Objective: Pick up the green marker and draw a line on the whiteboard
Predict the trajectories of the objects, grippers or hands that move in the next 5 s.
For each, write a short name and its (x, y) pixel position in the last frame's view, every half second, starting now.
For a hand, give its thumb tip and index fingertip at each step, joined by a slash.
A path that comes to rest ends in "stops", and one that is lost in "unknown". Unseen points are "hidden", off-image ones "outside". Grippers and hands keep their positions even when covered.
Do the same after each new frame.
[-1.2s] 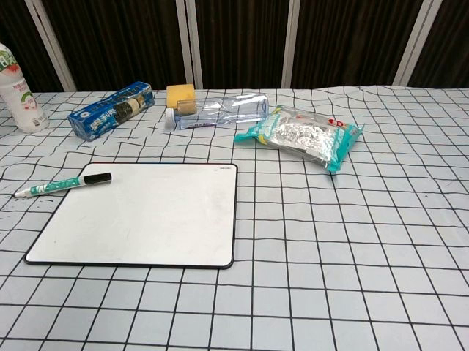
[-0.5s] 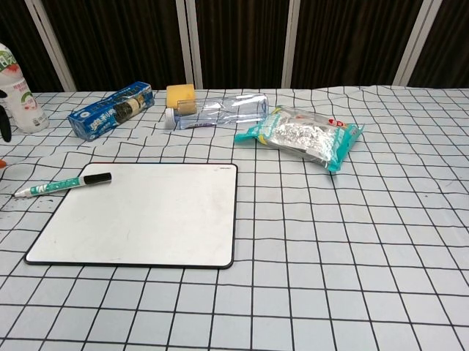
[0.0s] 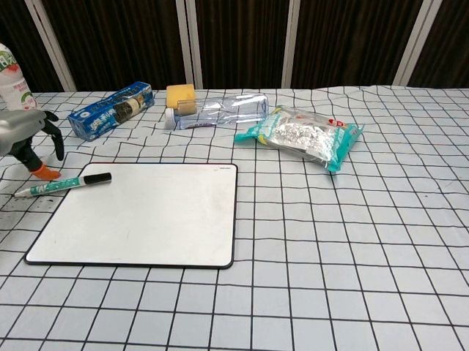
green marker with black cap: (63, 186) (63, 186) (65, 185) (99, 151) (168, 145) (190, 167) (188, 171) (152, 147) (158, 125) (190, 162) (203, 176)
robot hand with orange thumb: (58, 175)/(60, 158) (69, 189)/(73, 173) (75, 191)/(77, 177) (103, 156)/(105, 141) (171, 151)/(168, 134) (193, 175)/(190, 156) (191, 178)/(190, 161) (155, 154)/(153, 136) (162, 133)/(158, 114) (194, 168)/(190, 150) (207, 182)/(204, 164)

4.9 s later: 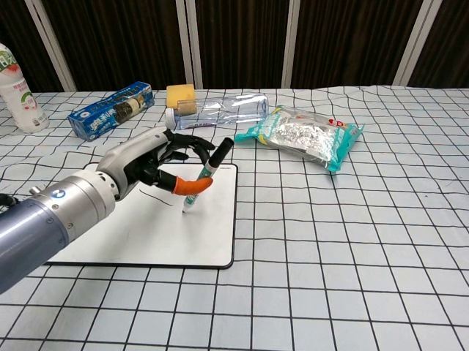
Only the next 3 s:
green marker with black cap: (206, 175) (195, 180) (157, 185) (112, 174) (62, 153) (42, 179) (49, 195)
robot hand with orange thumb: (210, 181)/(207, 162) (199, 186)/(196, 169) (161, 191)/(159, 174) (118, 180)/(117, 163) (69, 160)/(72, 143) (52, 187)/(55, 170) (30, 197)/(50, 153)

